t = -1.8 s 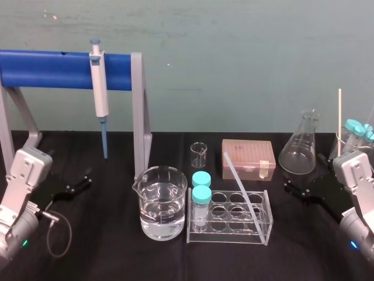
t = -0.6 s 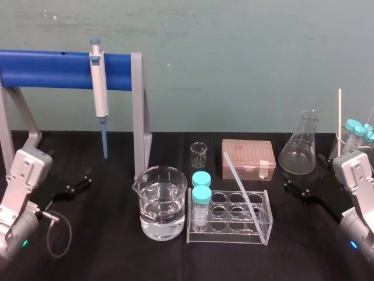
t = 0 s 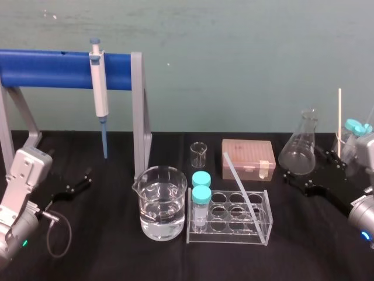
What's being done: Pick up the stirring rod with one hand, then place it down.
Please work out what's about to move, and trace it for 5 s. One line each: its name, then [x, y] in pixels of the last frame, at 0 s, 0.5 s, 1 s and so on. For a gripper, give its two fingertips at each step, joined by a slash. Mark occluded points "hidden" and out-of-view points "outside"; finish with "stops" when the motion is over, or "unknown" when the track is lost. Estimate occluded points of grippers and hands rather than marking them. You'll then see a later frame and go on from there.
translucent white stirring rod: [245, 197] [245, 197] [245, 197] [245, 197] [245, 197] [245, 197] [245, 196] [252, 180] [264, 146] [277, 109] [281, 95]
robot's right gripper: [279, 167]/[310, 152] [244, 177]/[268, 160] [224, 188]/[247, 168] [218, 189]/[242, 169] [221, 186]/[239, 171] [228, 181]/[235, 175] [232, 179]/[234, 178] [241, 161]/[243, 159] [268, 121]/[271, 119] [284, 76]/[286, 74] [281, 78]/[284, 76]

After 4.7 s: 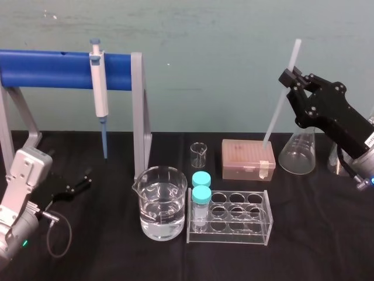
translucent white stirring rod: [282, 94] [280, 97] [279, 100] [279, 100] [279, 100] [279, 100] [278, 101] [278, 102] [273, 122] [270, 153] [266, 168]
robot's right gripper: [282, 75]/[285, 73] [281, 79]/[284, 77] [279, 81]/[281, 79] [279, 81]/[282, 80] [280, 81]/[282, 79] [279, 81]/[281, 79] [278, 80]/[281, 79] [278, 81]/[280, 79] [270, 106]/[272, 104] [269, 136]/[271, 135] [262, 151]/[264, 149]

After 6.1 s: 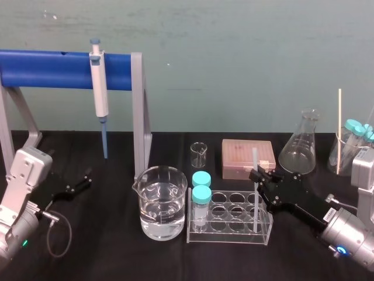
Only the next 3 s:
translucent white stirring rod: [256, 190] [256, 192] [251, 194] [248, 196] stops
robot's right gripper: [251, 175]/[253, 173] [250, 177]/[252, 175] [245, 178]/[253, 171] [241, 178]/[261, 161] [295, 161]/[328, 157] [299, 169]/[332, 166] [298, 168]/[331, 165]

